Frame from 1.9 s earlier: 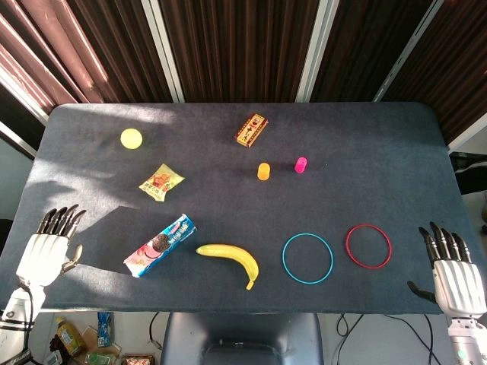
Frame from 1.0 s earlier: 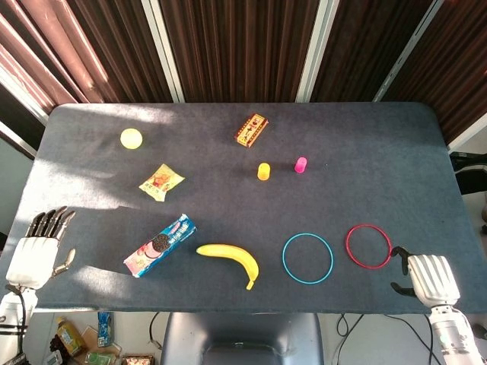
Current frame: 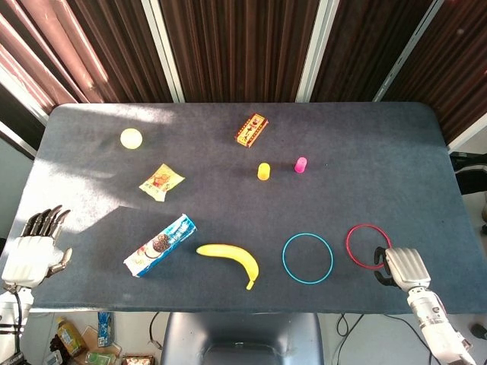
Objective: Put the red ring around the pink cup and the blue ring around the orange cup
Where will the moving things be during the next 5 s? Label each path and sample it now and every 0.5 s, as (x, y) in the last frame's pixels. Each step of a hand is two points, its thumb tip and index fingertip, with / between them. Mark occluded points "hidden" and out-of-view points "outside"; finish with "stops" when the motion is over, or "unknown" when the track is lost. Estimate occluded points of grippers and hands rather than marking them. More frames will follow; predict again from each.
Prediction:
red ring: (368, 246) (368, 246) (370, 246) (377, 246) (381, 243) (371, 199) (343, 172) (321, 170) (303, 171) stops
left robot hand: (70, 249)/(70, 211) (71, 249)/(72, 211) (72, 249)/(72, 212) (72, 249)/(73, 213) (73, 250)/(74, 214) (74, 251)/(76, 215) (68, 252)/(71, 216) (51, 253)/(54, 217) (45, 254)/(48, 219) (45, 255)/(49, 220) (48, 257)/(52, 221)
right robot hand: (375, 271)/(377, 263) (376, 270)/(377, 265) (378, 270)/(378, 265) (378, 269)/(379, 265) (379, 266)/(380, 262) (367, 224)/(368, 220) (340, 195)/(342, 191) (319, 191)/(320, 187) (302, 191)/(302, 187) (299, 195)/(298, 189) (290, 202)/(288, 187)

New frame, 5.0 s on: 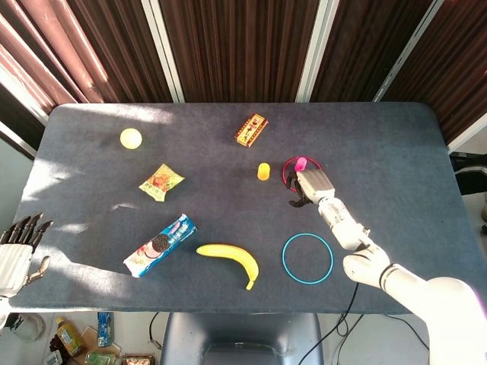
blue ring: (307, 259) (307, 259) (307, 259) (307, 259) (307, 259) (307, 259) (307, 259) (308, 260) (307, 255) (302, 214) (286, 178)
left robot hand: (48, 257)/(52, 221) (42, 254)/(45, 218) (38, 251)/(40, 215) (38, 251)/(39, 215) (38, 251)/(39, 215) (38, 252)/(40, 216) (39, 252)/(40, 216) (39, 252)/(40, 216) (39, 252)/(40, 216) (41, 253)/(43, 217) (42, 255)/(45, 220)
right robot hand: (290, 202)/(288, 187) (308, 247)/(305, 235) (320, 279)/(317, 270) (321, 286)/(318, 279) (321, 286)/(318, 281) (320, 285)/(317, 280) (320, 285)/(317, 280) (320, 285)/(318, 281) (318, 280)/(317, 276) (311, 240)/(310, 236) (291, 203)/(290, 199)

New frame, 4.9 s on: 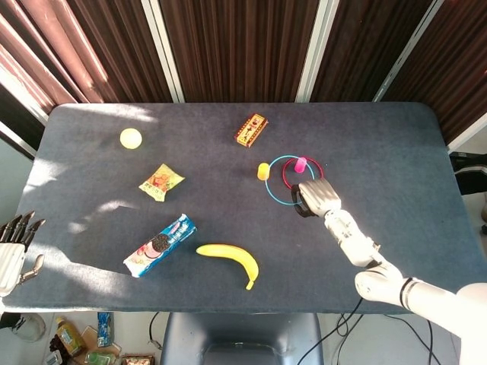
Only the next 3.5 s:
blue ring: (290, 180) (269, 170) (264, 173) (264, 174) (258, 179) stops
left robot hand: (42, 255)/(45, 220) (43, 256)/(47, 221) (42, 257)/(45, 221) (43, 257)/(46, 222) (43, 257)/(47, 222) (51, 257)/(56, 222) (62, 256)/(67, 221) (80, 257)/(85, 222)
right robot hand: (295, 205)/(294, 202) (272, 195)/(272, 191) (268, 197)/(268, 192) (269, 198)/(269, 193) (272, 202)/(269, 192) (294, 203)/(290, 186) (332, 212)/(329, 183) (408, 243)/(417, 192)

